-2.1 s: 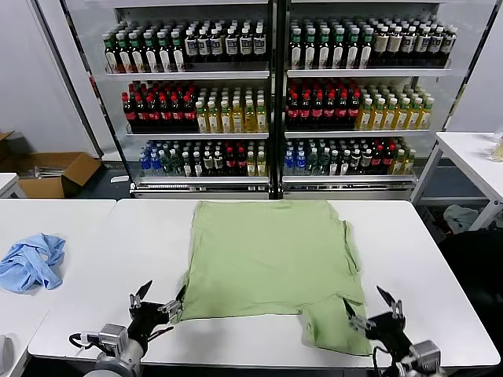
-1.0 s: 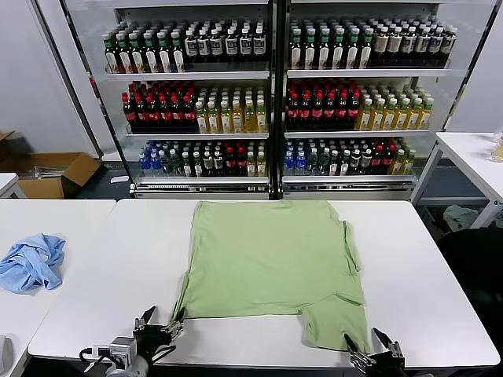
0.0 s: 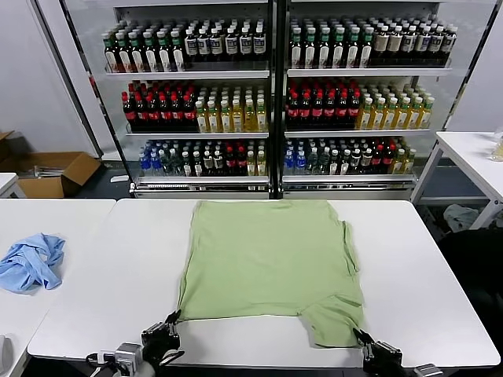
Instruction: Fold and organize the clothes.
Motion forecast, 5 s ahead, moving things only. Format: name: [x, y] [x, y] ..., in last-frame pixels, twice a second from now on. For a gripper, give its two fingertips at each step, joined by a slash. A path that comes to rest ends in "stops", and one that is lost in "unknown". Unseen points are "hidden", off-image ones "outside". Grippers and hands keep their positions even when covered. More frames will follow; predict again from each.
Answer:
light green polo shirt: [271, 266] [264, 277] [261, 278] [260, 271] [261, 263] [261, 256] [261, 256] [261, 256] [259, 259] [259, 275] [260, 284]
robot's left gripper: [176, 310]/[178, 310] [161, 320]/[163, 321] [150, 321]/[152, 322] [158, 281]/[160, 281] [167, 259]/[169, 259] [169, 261]/[178, 262] [155, 264]/[181, 267] [156, 284]/[176, 286] [167, 291]/[170, 291] [163, 306]/[164, 306] [156, 315]/[166, 317]
robot's right gripper: [361, 329]/[359, 329] [365, 339]/[363, 339] [362, 322]/[359, 323] [362, 283]/[360, 283] [351, 263]/[349, 263] [347, 266]/[337, 268] [366, 276]/[339, 280] [357, 288]/[338, 291] [347, 294]/[345, 294] [357, 306]/[355, 306] [365, 318]/[354, 321]

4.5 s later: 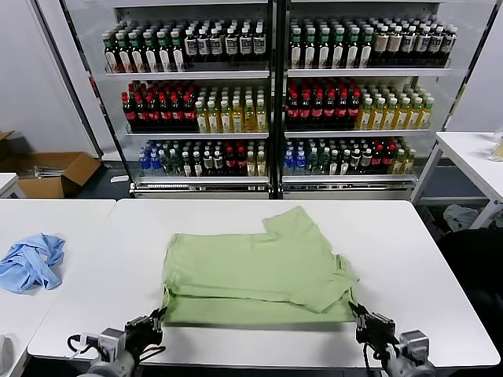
light green polo shirt: [259, 275] [260, 284] [261, 289] [261, 289] [261, 289] [261, 289] [261, 289] [258, 288] [255, 287] [254, 289] [254, 293]
robot's left gripper: [163, 306]/[164, 306] [156, 315]/[166, 317] [150, 277]/[180, 285] [154, 246]/[182, 252] [154, 236]/[179, 241] [155, 237]/[179, 241] [161, 238]/[182, 243] [169, 241]/[176, 243] [170, 241]/[171, 241] [167, 237]/[168, 237] [163, 249]/[165, 249]
robot's right gripper: [357, 306]/[355, 306] [365, 318]/[354, 321] [376, 269]/[346, 275] [346, 220]/[319, 224] [326, 204]/[301, 207] [314, 209]/[290, 212] [313, 214]/[295, 216] [306, 219]/[302, 219] [304, 217]/[302, 217] [312, 220]/[310, 220] [324, 238]/[323, 238]

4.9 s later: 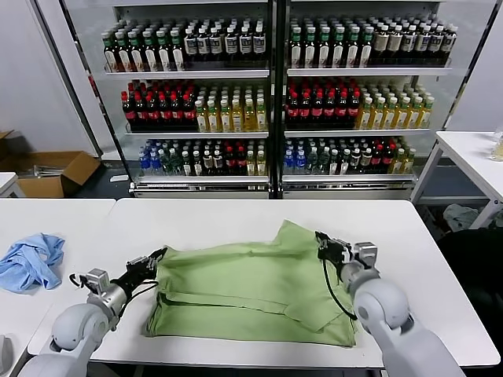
light green polo shirt: [254, 291] [253, 297] [252, 303] [251, 304] [251, 304] [251, 304] [251, 304] [229, 302] [170, 297] [185, 298] [200, 300]
robot's left gripper: [165, 247]/[166, 247] [162, 261]/[164, 261] [162, 268]/[163, 269] [160, 274]/[167, 275] [148, 275]/[173, 276] [148, 292]/[175, 288] [161, 292]/[171, 290] [144, 279]/[146, 278] [82, 259]/[85, 259] [189, 267]/[191, 267] [226, 269]/[230, 269]
robot's right gripper: [322, 234]/[320, 234] [337, 250]/[335, 250] [344, 269]/[342, 269] [343, 286]/[340, 286] [355, 290]/[333, 292] [361, 295]/[328, 299] [360, 297]/[327, 300] [361, 291]/[328, 296] [366, 282]/[332, 286] [376, 280]/[341, 284] [374, 279]/[339, 283]

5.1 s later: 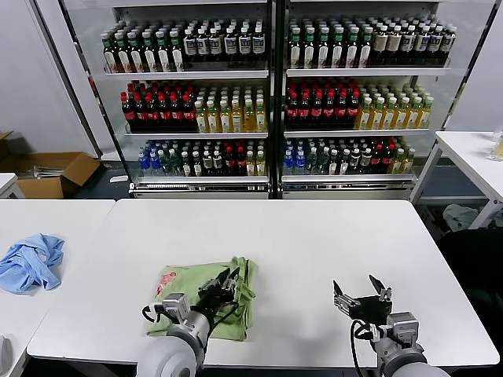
light green polo shirt: [204, 300] [204, 300] [204, 300] [192, 298] [171, 295] [171, 290] [183, 285] [195, 281] [204, 284] [206, 285] [222, 282]
robot's left gripper: [228, 270]/[235, 269] [179, 263]/[205, 263] [143, 286]/[174, 285] [150, 293]/[167, 291] [156, 289]/[158, 289] [77, 249]/[79, 248] [167, 255]/[169, 255] [232, 256]/[237, 256] [198, 248]/[223, 250] [147, 255]/[181, 257] [138, 260]/[173, 262]
robot's right gripper: [373, 278]/[338, 282] [364, 274]/[330, 278] [366, 273]/[332, 278] [365, 274]/[331, 279] [365, 272]/[330, 277] [369, 268]/[335, 272] [371, 266]/[336, 271] [364, 265]/[330, 270] [328, 259]/[297, 265] [279, 272]/[252, 278] [255, 278]/[242, 280]

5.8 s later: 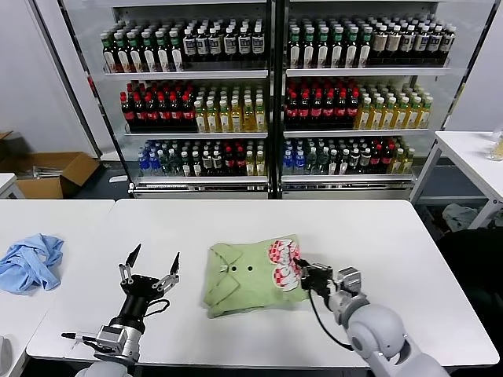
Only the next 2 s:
robot's left gripper: [138, 247]/[175, 254] [136, 244]/[173, 251] [138, 241]/[174, 247] [138, 235]/[174, 240] [138, 230]/[173, 236]
robot's right gripper: [294, 261]/[292, 261] [324, 255]/[312, 259] [351, 246]/[322, 255] [367, 235]/[336, 245] [374, 228]/[343, 237]

